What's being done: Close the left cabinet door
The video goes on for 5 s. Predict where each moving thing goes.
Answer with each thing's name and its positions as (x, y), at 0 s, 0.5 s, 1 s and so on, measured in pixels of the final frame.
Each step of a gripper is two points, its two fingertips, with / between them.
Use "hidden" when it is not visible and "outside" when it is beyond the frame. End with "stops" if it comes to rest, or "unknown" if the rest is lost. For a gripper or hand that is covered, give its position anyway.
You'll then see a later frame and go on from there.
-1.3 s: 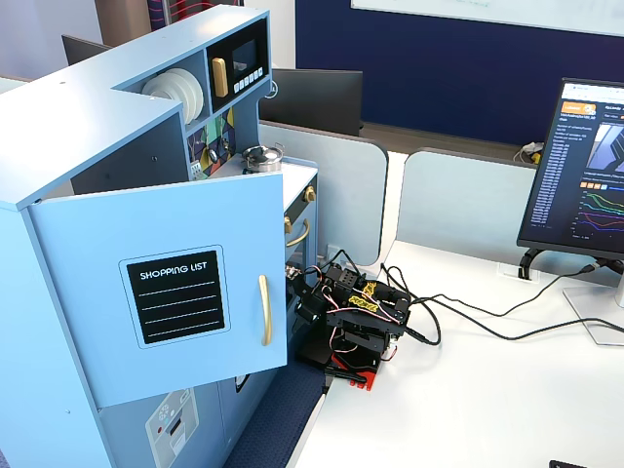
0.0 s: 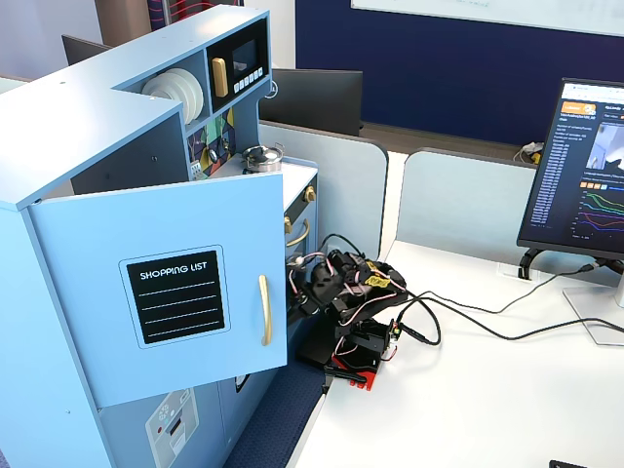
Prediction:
blue cabinet door with shopping list: (173, 285) (173, 285) (173, 285) (162, 272) (141, 259) (128, 254) stops
black robot gripper: (277, 320)/(285, 327) (292, 303)/(307, 310) (303, 328)/(318, 336) (255, 311)/(267, 321) (208, 287)/(215, 297) (193, 276)/(196, 286) (216, 283)/(219, 293) (264, 293)/(266, 301) (289, 321)/(293, 328) stops

